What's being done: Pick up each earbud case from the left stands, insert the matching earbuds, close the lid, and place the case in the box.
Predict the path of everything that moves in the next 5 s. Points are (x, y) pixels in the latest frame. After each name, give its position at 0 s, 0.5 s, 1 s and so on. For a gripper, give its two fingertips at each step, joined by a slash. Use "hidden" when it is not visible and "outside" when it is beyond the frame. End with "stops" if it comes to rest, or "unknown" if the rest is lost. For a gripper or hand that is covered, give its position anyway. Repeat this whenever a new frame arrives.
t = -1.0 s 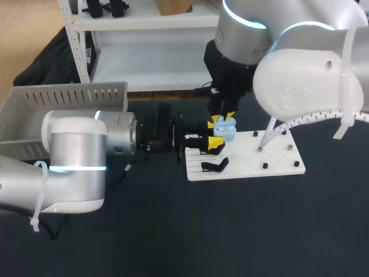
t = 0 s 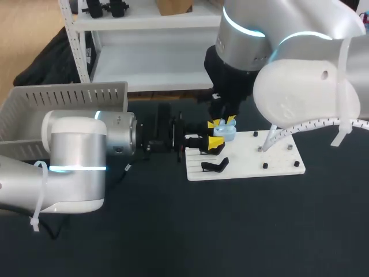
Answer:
light blue earbud case: (225, 129) (225, 129) (225, 129) (225, 129) (225, 129) (225, 129) (225, 129) (225, 130) (203, 120) (179, 108) (147, 100)
robot's left gripper: (222, 131)/(223, 138) (222, 131)/(223, 138) (222, 131)/(223, 138) (222, 131)/(223, 138) (222, 131)/(223, 138) (222, 131)/(223, 138) (222, 131)/(223, 138) (222, 131)/(223, 138) (222, 131)/(223, 138) (196, 108)/(197, 115) (139, 100)/(141, 105)
robot's right gripper: (218, 123)/(225, 121) (218, 123)/(225, 122) (218, 124)/(225, 122) (219, 126)/(225, 124) (213, 123)/(230, 119) (221, 104)/(256, 104) (226, 111)/(262, 112) (225, 119)/(261, 121) (229, 104)/(266, 108) (250, 102)/(286, 109) (249, 103)/(286, 109)

